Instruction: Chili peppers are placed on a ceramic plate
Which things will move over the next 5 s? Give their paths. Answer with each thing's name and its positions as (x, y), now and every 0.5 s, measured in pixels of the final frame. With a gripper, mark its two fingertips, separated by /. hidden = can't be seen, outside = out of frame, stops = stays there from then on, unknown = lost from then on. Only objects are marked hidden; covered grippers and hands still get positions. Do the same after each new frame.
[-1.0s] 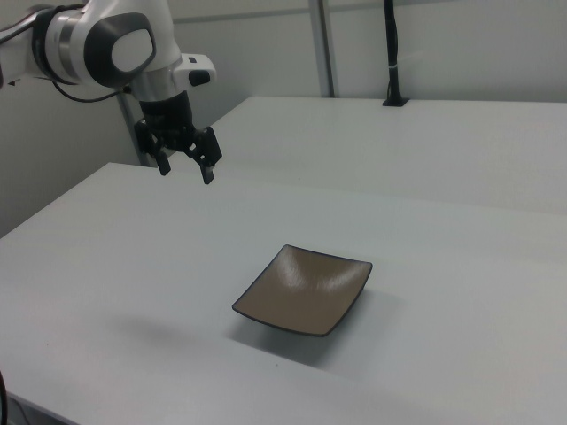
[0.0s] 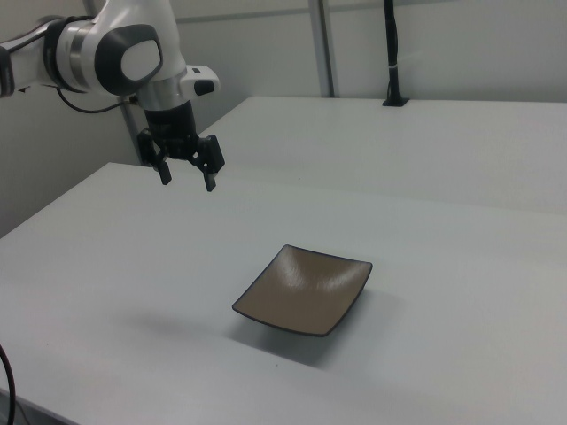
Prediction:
green chili pepper: hidden hidden hidden hidden hidden hidden hidden hidden hidden (394, 342) (334, 275)
black robot gripper: (167, 183)/(211, 190) (231, 219)/(278, 235) (296, 255)/(345, 281) (359, 303)/(409, 340) (400, 370)/(448, 419) outside outside outside outside (384, 337)/(407, 359) (325, 269)/(347, 288)

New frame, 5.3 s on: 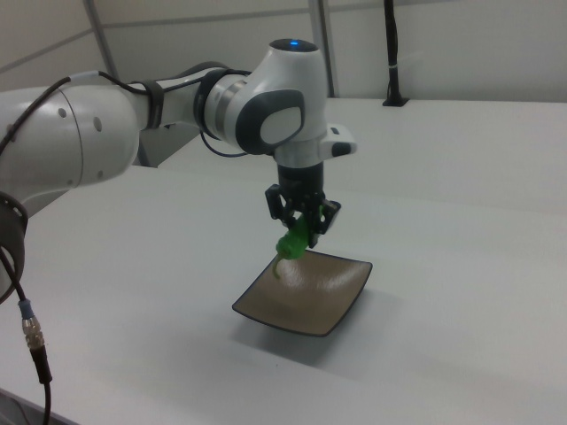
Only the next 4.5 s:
green chili pepper: (299, 236) (298, 256) (298, 274) (298, 280) (298, 285) stops
black robot gripper: (291, 230)/(312, 246) (290, 250)/(311, 266) (289, 268)/(310, 283) (288, 274)/(309, 289) (287, 279)/(309, 294) (284, 276)/(315, 290) (282, 272)/(321, 285) (238, 224)/(283, 233) (181, 181)/(226, 186) (152, 167)/(196, 172)

